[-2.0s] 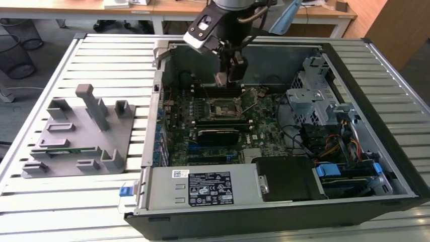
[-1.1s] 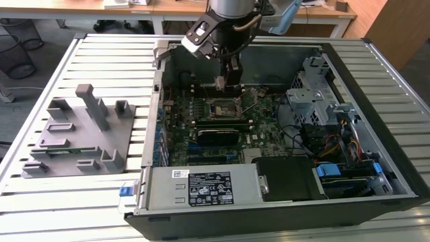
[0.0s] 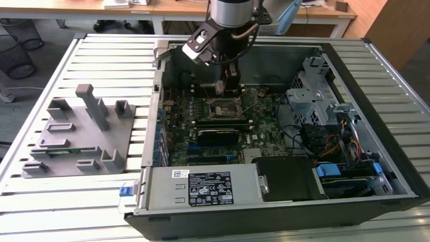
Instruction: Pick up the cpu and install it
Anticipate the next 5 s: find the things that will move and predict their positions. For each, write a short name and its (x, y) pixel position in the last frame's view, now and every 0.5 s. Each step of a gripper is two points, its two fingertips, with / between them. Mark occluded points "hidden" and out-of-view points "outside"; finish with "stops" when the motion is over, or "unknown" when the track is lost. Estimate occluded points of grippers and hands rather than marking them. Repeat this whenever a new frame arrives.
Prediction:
square silver CPU chip: (226, 86) (225, 88) (225, 90) (225, 93) (225, 94) (225, 96) (225, 98) (224, 100) stops
gripper: (227, 98)/(224, 85) (227, 101)/(224, 88) (227, 102)/(224, 90) (226, 105)/(224, 92) (226, 106)/(224, 94) (226, 108)/(223, 95) (226, 110)/(223, 97) (225, 112)/(223, 99) (226, 113)/(224, 100) stops

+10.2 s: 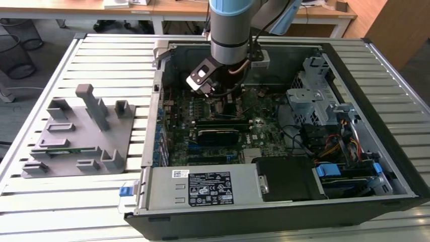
gripper: (225, 119)/(224, 106) (225, 119)/(224, 107) (225, 119)/(224, 106) (225, 120)/(223, 105) (226, 119)/(224, 105) (226, 118)/(224, 103) (226, 115)/(224, 105) (225, 112)/(225, 107) stops

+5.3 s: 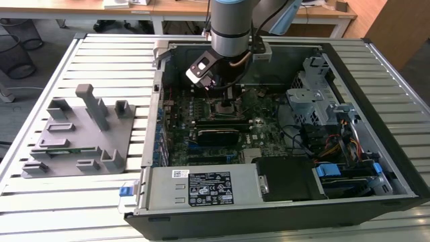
gripper: (225, 109)/(225, 109) (225, 109)/(225, 108) (225, 108)/(225, 108) (225, 107)/(225, 107) (226, 105)/(226, 105) (226, 103)/(226, 103) (226, 103)/(226, 103) (229, 104)/(229, 103) (229, 103)/(229, 103) stops

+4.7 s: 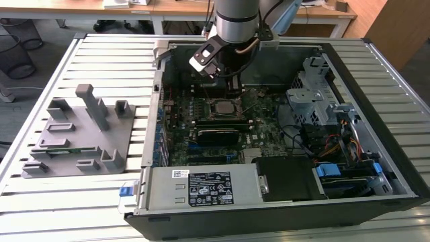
gripper: (229, 101)/(229, 101) (229, 100)/(229, 100) (229, 99)/(229, 99) (230, 99)/(230, 99) (230, 98)/(230, 98) (230, 98)/(230, 98) (230, 97)/(230, 97) (230, 96)/(230, 96) (230, 95)/(230, 95) (230, 92)/(230, 92) (233, 91)/(233, 91)

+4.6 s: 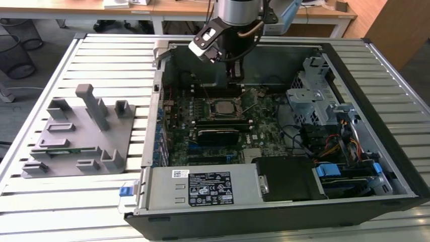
gripper: (231, 91)/(231, 91) (234, 91)/(234, 91) (240, 91)/(240, 91) (246, 91)/(246, 91) (251, 91)/(251, 91) (260, 92)/(260, 92) (264, 94)/(264, 94) (263, 96)/(263, 96) (263, 99)/(263, 98) (261, 100)/(261, 100) (255, 100)/(255, 100)

